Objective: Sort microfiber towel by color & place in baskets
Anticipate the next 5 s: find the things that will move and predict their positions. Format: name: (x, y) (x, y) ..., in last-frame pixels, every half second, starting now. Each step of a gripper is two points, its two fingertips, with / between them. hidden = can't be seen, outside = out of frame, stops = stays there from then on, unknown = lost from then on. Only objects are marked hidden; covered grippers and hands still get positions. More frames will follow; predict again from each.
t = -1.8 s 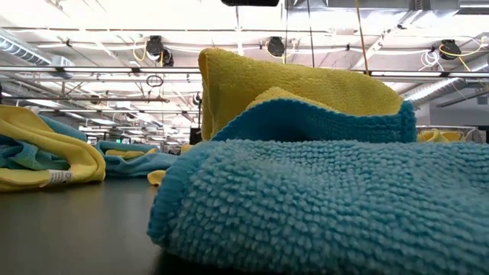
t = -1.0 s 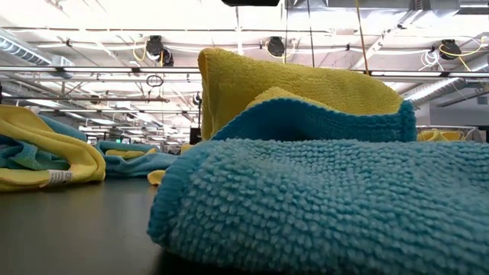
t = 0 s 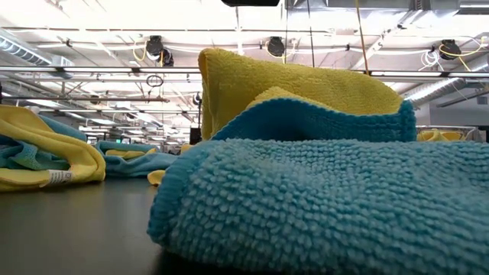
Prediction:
yellow microfiber towel: (298, 115) (298, 115) (298, 115) (298, 115) (298, 115) (298, 115) (298, 115) (301, 116) (306, 118) (302, 101) (284, 76)
robot's left gripper: outside outside outside (238, 5)/outside (169, 73)/(163, 73) (132, 114)/(118, 109) (210, 66)/(182, 45) (271, 58)/(241, 40) (309, 130)/(291, 130) (297, 51)/(297, 50) (291, 12)/(291, 12)
robot's right gripper: outside outside outside outside outside outside outside outside outside outside/(375, 0) outside/(347, 16)

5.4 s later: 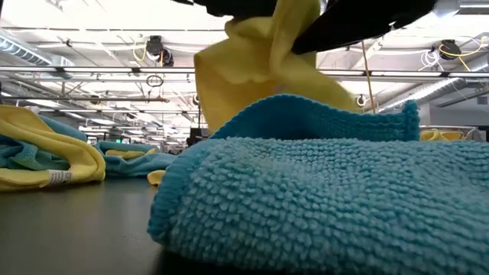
yellow microfiber towel: (273, 75) (261, 64) (261, 56) (312, 59) (348, 76) (367, 105) (386, 134) hidden hidden (390, 111) (392, 120)
robot's left gripper: outside outside outside outside (236, 20)/(220, 9) (236, 23)/(222, 10) (231, 31)/(215, 19) (230, 32)/(214, 20) (230, 32)/(214, 20) (232, 38)/(219, 28) (236, 43)/(227, 34)
robot's right gripper: (295, 49)/(292, 53) (258, 45)/(260, 53) (258, 49)/(258, 49) (314, 50)/(314, 50) (363, 59)/(363, 59) (381, 94)/(381, 94) (389, 144)/(389, 144) (397, 171)/(397, 170) (393, 155)/(400, 153) (399, 118)/(408, 120) (407, 121)/(411, 122)

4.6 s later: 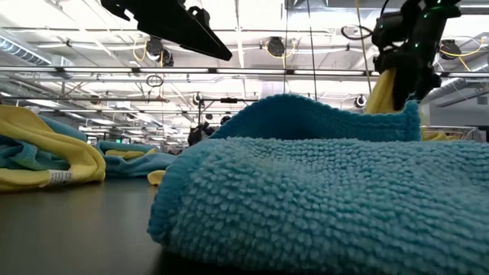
yellow microfiber towel: (390, 111) (393, 122) (397, 131) (397, 131) (397, 131) (398, 133) (398, 141) hidden hidden hidden hidden
robot's left gripper: (233, 40)/(220, 30) (238, 42)/(229, 34) (250, 30)/(244, 21) (310, 45)/(320, 42) (317, 63)/(328, 61) (305, 98)/(307, 102) (305, 99)/(306, 102) (301, 105)/(298, 110) (261, 113)/(252, 119) (243, 126)/(232, 131) (241, 140)/(233, 144)
robot's right gripper: (396, 111)/(404, 115) (417, 129)/(419, 130) (448, 135)/(448, 135) (444, 128)/(445, 129) (408, 89)/(410, 94) (384, 100)/(381, 103) (392, 135)/(392, 134) (405, 163)/(405, 163) (407, 165)/(406, 164) (403, 132)/(403, 132) (377, 77)/(377, 89)

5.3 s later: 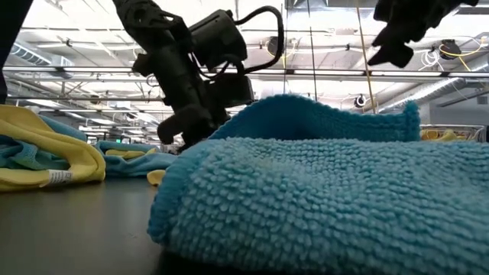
yellow microfiber towel: (214, 170) (215, 170) (214, 168) (256, 108) (271, 79) (275, 62) (282, 49) (299, 70) (341, 83) (380, 94) (397, 118)
robot's left gripper: (241, 165)/(232, 171) (238, 178)/(229, 182) (236, 171)/(236, 171) (265, 82)/(265, 82) (275, 41)/(275, 42) (280, 17)/(280, 18) outside (278, 16)/(274, 28) (259, 52)/(258, 54) (257, 59)/(252, 55) (256, 55)/(248, 49)
robot's right gripper: (371, 47)/(367, 65) (367, 30)/(360, 50) (366, 23)/(356, 45) (333, 16)/(323, 39) (296, 40)/(290, 62) (292, 47)/(286, 69) (287, 43)/(283, 57) (304, 64)/(303, 65) (349, 81)/(349, 81) (384, 83)/(384, 83) (398, 118)/(398, 118)

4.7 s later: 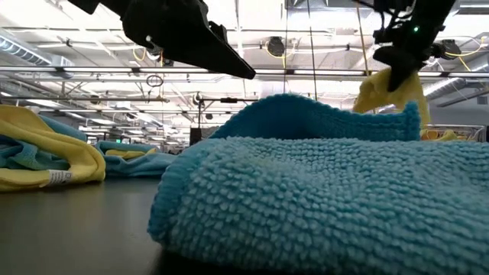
yellow microfiber towel: (393, 101) (400, 130) (401, 135) (402, 141) (402, 144) (401, 139) stops
blue microfiber towel: (325, 191) (325, 191) (325, 191) (325, 191) (325, 191) (325, 191) (325, 191) (325, 191) (325, 191) (340, 210) (321, 185)
robot's left gripper: (256, 55)/(250, 49) (255, 55)/(247, 50) (252, 60)/(243, 55) (252, 60)/(243, 56) (249, 64)/(239, 61) (254, 55)/(240, 45) (258, 2)/outside (273, 21)/outside (302, 61)/(263, 31) (335, 152)/(299, 153) (312, 176)/(310, 178)
robot's right gripper: (391, 91)/(391, 91) (399, 136)/(400, 136) (399, 159)/(400, 159) (403, 174)/(403, 174) (399, 155)/(405, 154) (386, 121)/(396, 125) (377, 79)/(384, 92) (365, 43)/(366, 61) (356, 10)/(351, 33) outside/(349, 21) outside/(354, 15)

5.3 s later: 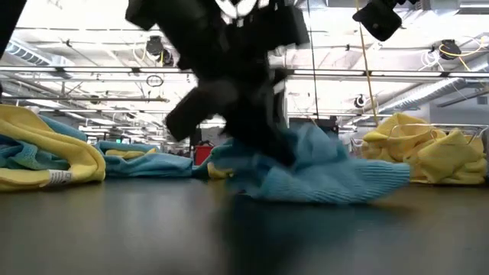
blue microfiber towel: (309, 170) (311, 82) (313, 56) (313, 53) (311, 55) (337, 48) (400, 32) hidden hidden hidden hidden
robot's left gripper: (300, 140)/(299, 142) (303, 52)/(302, 53) (306, 25)/(306, 25) (310, 15)/(309, 15) (314, 6)/(314, 6) (311, 10)/(309, 9) outside (280, 4)/outside (278, 28)/(271, 17) (284, 25)/(280, 13) (287, 22)/(284, 8)
robot's right gripper: outside/(354, 18) outside/(314, 26) (310, 38)/(295, 52) (312, 40)/(298, 54) (304, 53)/(298, 60) (319, 68)/(318, 69) (395, 34)/(391, 38) outside outside outside outside

